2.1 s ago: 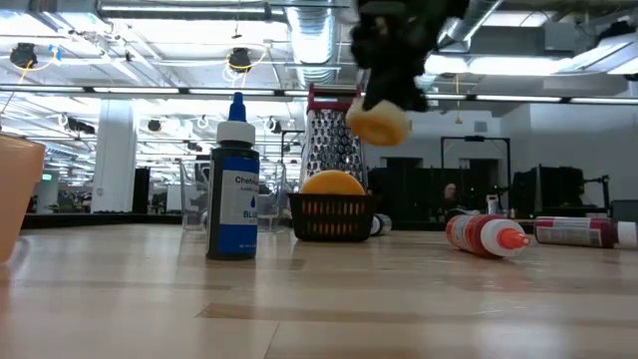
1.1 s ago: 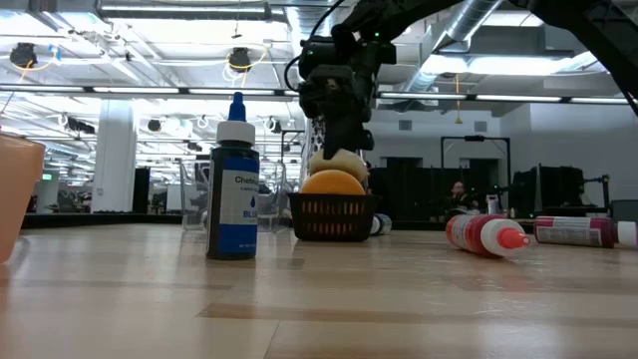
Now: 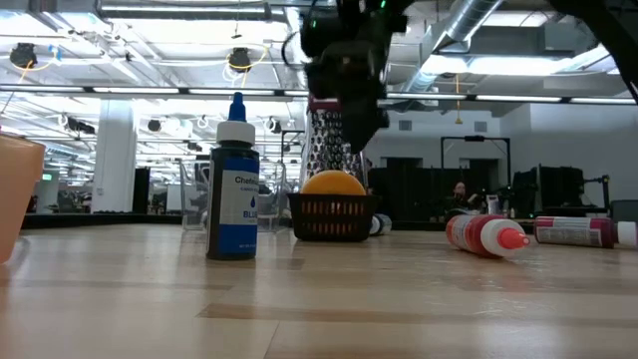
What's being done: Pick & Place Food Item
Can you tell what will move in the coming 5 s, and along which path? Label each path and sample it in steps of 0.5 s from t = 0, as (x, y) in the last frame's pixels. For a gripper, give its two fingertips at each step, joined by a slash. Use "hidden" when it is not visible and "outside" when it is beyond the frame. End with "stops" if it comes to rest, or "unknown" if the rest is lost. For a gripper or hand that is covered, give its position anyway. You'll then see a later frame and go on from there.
orange-red food coloring bottle: (485, 235) (485, 235) (485, 235) (485, 235) (485, 235) (485, 235) (483, 196) (469, 35) hidden hidden hidden
robot's right gripper: (347, 141)/(354, 153) (440, 94)/(451, 109) (472, 82)/(496, 105) (433, 161)/(501, 181) (466, 233)/(546, 238) (459, 262)/(531, 265) (497, 265)/(527, 265) outside outside outside outside

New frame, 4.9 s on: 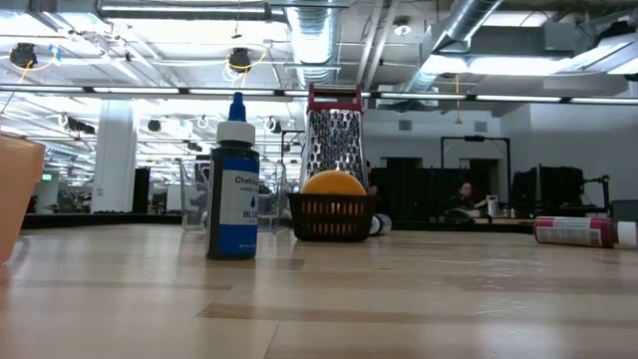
orange-red food coloring bottle: hidden hidden hidden hidden hidden (186, 10) (210, 109) (242, 181) (242, 202) (242, 215) (242, 216)
robot's left gripper: outside outside outside outside outside (207, 24)/(205, 16) (215, 114)/(223, 108) (242, 181)/(252, 177) (242, 192)/(254, 189) (243, 176)/(255, 171) (219, 73)/(208, 54)

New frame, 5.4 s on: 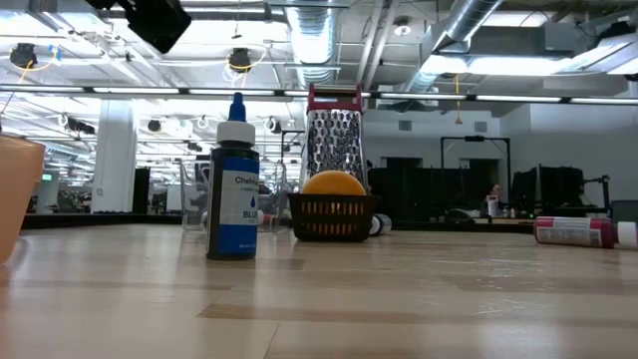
blue food coloring bottle: (234, 185) (227, 193) (217, 203) (210, 215) (202, 227) (203, 234) (235, 216) (274, 103) (240, 131) (256, 207) (262, 215)
robot's left gripper: (183, 27)/outside (245, 92)/(203, 52) (270, 156)/(243, 134) (252, 178)/(245, 141) (230, 192)/(230, 159) (221, 253)/(216, 231) (232, 252)/(234, 247) (283, 120)/(293, 103) (247, 136)/(258, 130) (254, 188)/(267, 184) (263, 130)/(261, 116)

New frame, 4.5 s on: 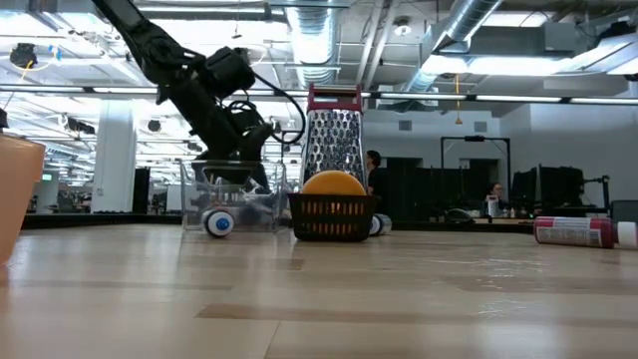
blue food coloring bottle: (256, 207) (262, 215) (264, 218) stops
blue food coloring bottle: (217, 222) (217, 222) (216, 222) (215, 222) (213, 222) (217, 209) (225, 188) (233, 168) (240, 180) (247, 200) (253, 216)
robot's left gripper: (254, 188)/(267, 184) (263, 130)/(261, 116) (218, 163)/(175, 168) (234, 211)/(194, 223) (241, 230)/(206, 240) (228, 233)/(213, 237) (268, 119)/(264, 118) (262, 131)/(270, 128) (268, 151)/(278, 147) (262, 92)/(273, 83) outside
robot's right gripper: outside outside outside outside outside outside outside outside outside outside/(420, 35) (426, 72)/(441, 86)

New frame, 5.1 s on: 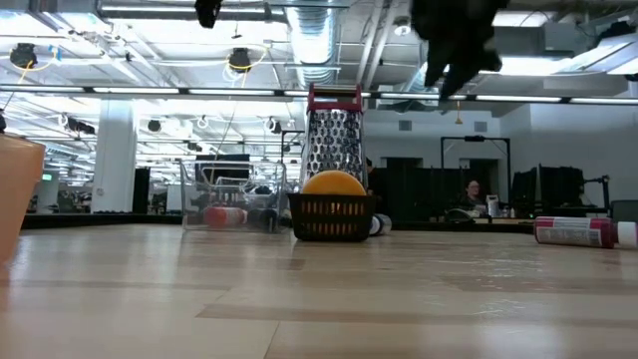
blue food coloring bottle: (377, 224) (377, 224) (377, 224) (377, 224) (380, 225) (417, 227) (454, 227) (451, 227) (449, 222) (423, 183) (350, 127)
orange fruit: (333, 200) (333, 200) (333, 200) (333, 200) (330, 200) (317, 197) (308, 199) stops
robot's right gripper: (427, 89)/(440, 101) (389, 159)/(405, 164) (383, 172)/(398, 182) (365, 182)/(378, 195) (356, 198)/(369, 211) (382, 207)/(400, 217) (456, 177)/(477, 182) (447, 208)/(476, 212) (444, 246)/(473, 247) (430, 210)/(449, 215) (322, 105)/(338, 120)

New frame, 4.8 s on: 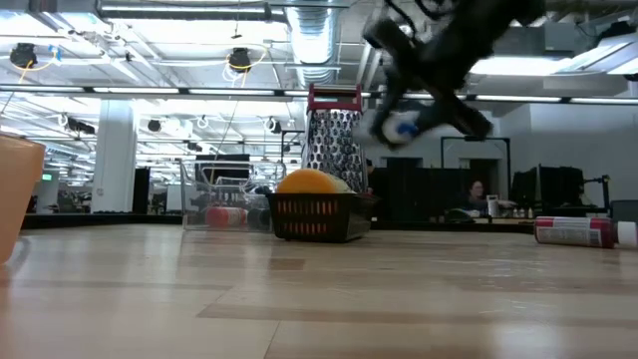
blue food coloring bottle: (387, 129) (294, 126) (257, 138) (240, 189) (229, 217) stops
dark pink food coloring bottle: (589, 232) (589, 232) (589, 232) (589, 232) (589, 232) (589, 232) (589, 232) (589, 232) (588, 232) (563, 222) (474, 182)
robot's right gripper: (375, 139)/(391, 153) (264, 115)/(278, 128) (238, 149)/(252, 161) (240, 142)/(259, 157) (246, 120)/(266, 135) (463, 98)/(486, 101) (605, 155)/(626, 154) (595, 195)/(613, 192) (587, 227)/(603, 221) (598, 255)/(617, 250) (429, 156)/(444, 173)

